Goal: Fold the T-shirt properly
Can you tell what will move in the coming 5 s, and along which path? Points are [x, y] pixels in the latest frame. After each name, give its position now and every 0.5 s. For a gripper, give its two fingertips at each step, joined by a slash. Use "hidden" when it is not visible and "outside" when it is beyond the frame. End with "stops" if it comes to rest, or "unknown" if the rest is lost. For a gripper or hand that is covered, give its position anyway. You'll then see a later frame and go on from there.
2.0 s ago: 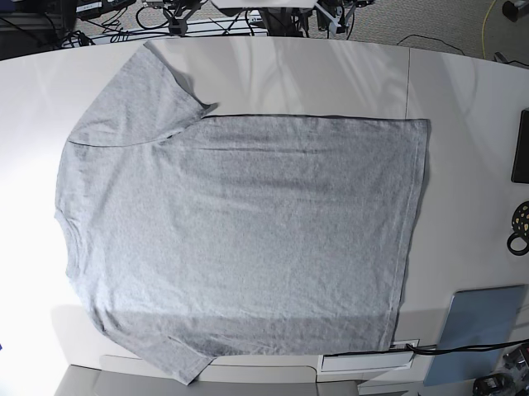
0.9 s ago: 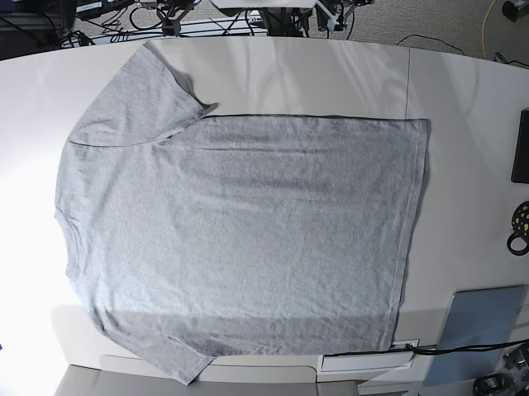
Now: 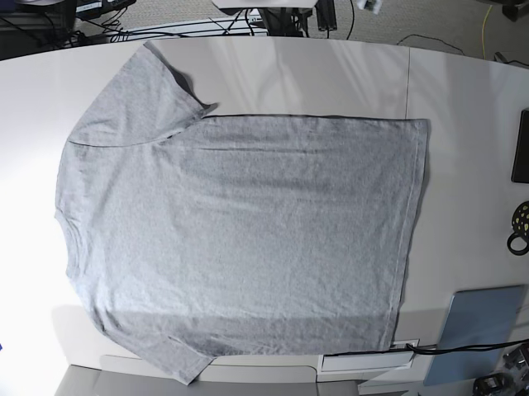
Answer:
robot's left gripper: outside [417, 50]/[399, 37] [411, 106]/[396, 89] [424, 135]/[409, 116] [413, 155]/[400, 136] [401, 135]/[400, 134] stops
robot's right gripper: outside [81, 15]/[76, 18] [60, 59]/[55, 63] [71, 59]/[51, 73] [57, 70]/[38, 84] [58, 65]/[44, 84] [92, 75]/[84, 94] [111, 85]/[103, 103] [120, 96]/[115, 111] [121, 103]/[118, 112] [111, 115]/[105, 130]

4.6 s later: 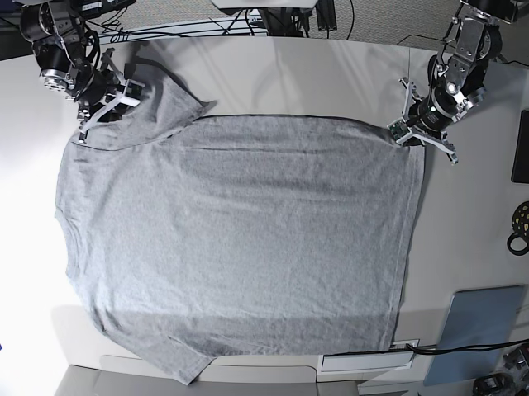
grey T-shirt: [232, 227] [232, 228] [232, 222] [230, 191] [233, 177] [234, 190] [234, 204] [234, 208] stops
robot's left gripper: [400, 135]/[399, 134] [400, 135]/[399, 134] [399, 132]/[399, 130] [401, 84]/[400, 83] [423, 68]/[422, 67] [435, 112]/[434, 111] [420, 137]/[419, 136] [424, 149]/[423, 148] [424, 149]/[423, 148] [426, 166]/[425, 165] [428, 168]/[422, 162]
robot's right gripper: [117, 103]/[114, 115] [108, 118]/[102, 134] [107, 116]/[107, 118] [90, 80]/[90, 82] [90, 57]/[89, 59] [82, 115]/[81, 117] [78, 145]/[76, 147] [94, 167]/[93, 169] [93, 173]/[92, 175] [92, 172]/[91, 174] [95, 164]/[88, 178]

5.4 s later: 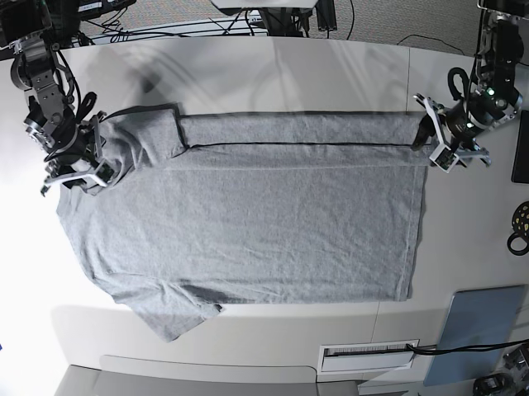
grey T-shirt: [236, 210] [236, 210] [234, 210] [234, 195] [241, 169] [241, 155] [241, 151] stops
robot's left gripper: [431, 167]/[414, 152] [420, 144]/[419, 143] [392, 142]/[392, 142] [398, 112]/[398, 112] [424, 79]/[424, 79] [421, 69]/[420, 68] [429, 66]/[429, 65] [451, 130]/[432, 123] [469, 214]/[450, 212] [441, 251]/[423, 249] [440, 241]/[423, 242]
robot's right gripper: [92, 162]/[81, 177] [78, 163]/[78, 163] [84, 141]/[83, 141] [86, 113]/[86, 113] [84, 83]/[84, 83] [84, 63]/[83, 63] [77, 66]/[76, 66] [47, 112]/[42, 115] [83, 176]/[64, 182] [86, 175]/[67, 181] [87, 172]/[68, 178]

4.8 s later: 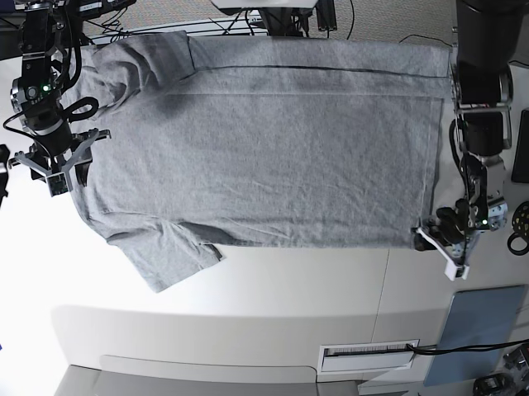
grey T-shirt: [242, 147] [242, 147] [242, 147] [242, 147] [242, 147] [242, 147] [242, 147] [242, 146] [245, 136] [248, 117] [248, 105]
robot's left gripper: [435, 249]/[418, 250] [430, 241]/[413, 241] [414, 242]/[406, 241] [405, 240]/[404, 240] [402, 240]/[401, 240] [402, 239]/[401, 239] [402, 239]/[401, 239] [405, 243]/[404, 243] [408, 226]/[406, 226] [427, 189]/[426, 188] [428, 151]/[426, 150]
robot's right gripper: [86, 175]/[67, 180] [87, 173]/[68, 178] [85, 173]/[67, 179] [81, 206]/[62, 210] [122, 252]/[106, 257] [133, 243]/[118, 245] [132, 236]/[130, 237] [124, 248]/[123, 249] [99, 246]/[98, 246] [80, 186]/[79, 186] [75, 130]/[74, 130]

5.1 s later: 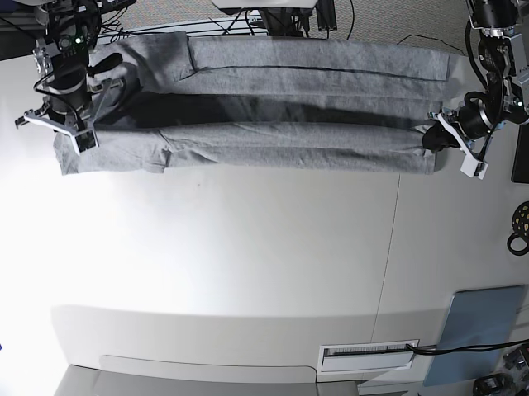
robot's left gripper: [428, 150]/[426, 150] [427, 143]/[425, 143] [427, 140]/[425, 140] [432, 141]/[416, 136] [454, 134]/[438, 131] [456, 121]/[442, 124] [446, 119]/[434, 124] [444, 130]/[431, 135] [447, 110]/[432, 112] [439, 111]/[426, 113] [425, 129]/[415, 134]
robot's right gripper: [75, 124]/[74, 125] [74, 109]/[73, 110] [76, 96]/[75, 97] [84, 95]/[72, 101] [93, 108]/[80, 113] [134, 111]/[121, 117] [134, 111]/[121, 117] [132, 106]/[120, 112] stops

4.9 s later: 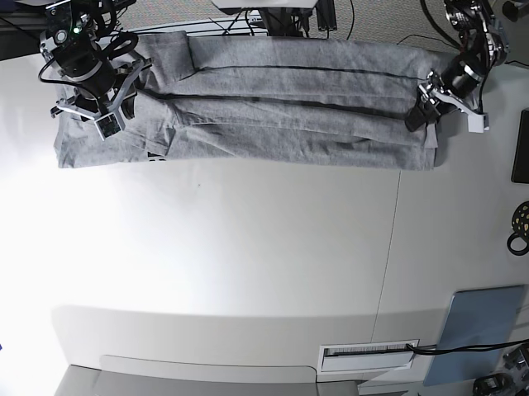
grey T-shirt: [247, 101] [247, 101] [247, 101] [247, 101] [244, 101] [226, 101] [203, 101] [187, 100] [181, 100] stops
robot's left gripper: [425, 127]/[414, 131] [428, 118]/[421, 122] [431, 124]/[426, 126] [433, 128]/[432, 129] [424, 145]/[423, 145] [367, 138]/[366, 138] [252, 137]/[250, 137] [196, 130]/[194, 129] [174, 128]/[172, 126] [174, 132]/[157, 117] [239, 172]/[219, 158]
robot's right gripper: [132, 106]/[120, 112] [133, 106]/[120, 112] [132, 106]/[120, 112] [131, 105]/[118, 111] [122, 113]/[109, 119] [108, 146]/[95, 152] [33, 158]/[20, 160] [26, 159]/[13, 160] [26, 159]/[13, 160] [26, 159]/[13, 160] [70, 153]/[56, 156]

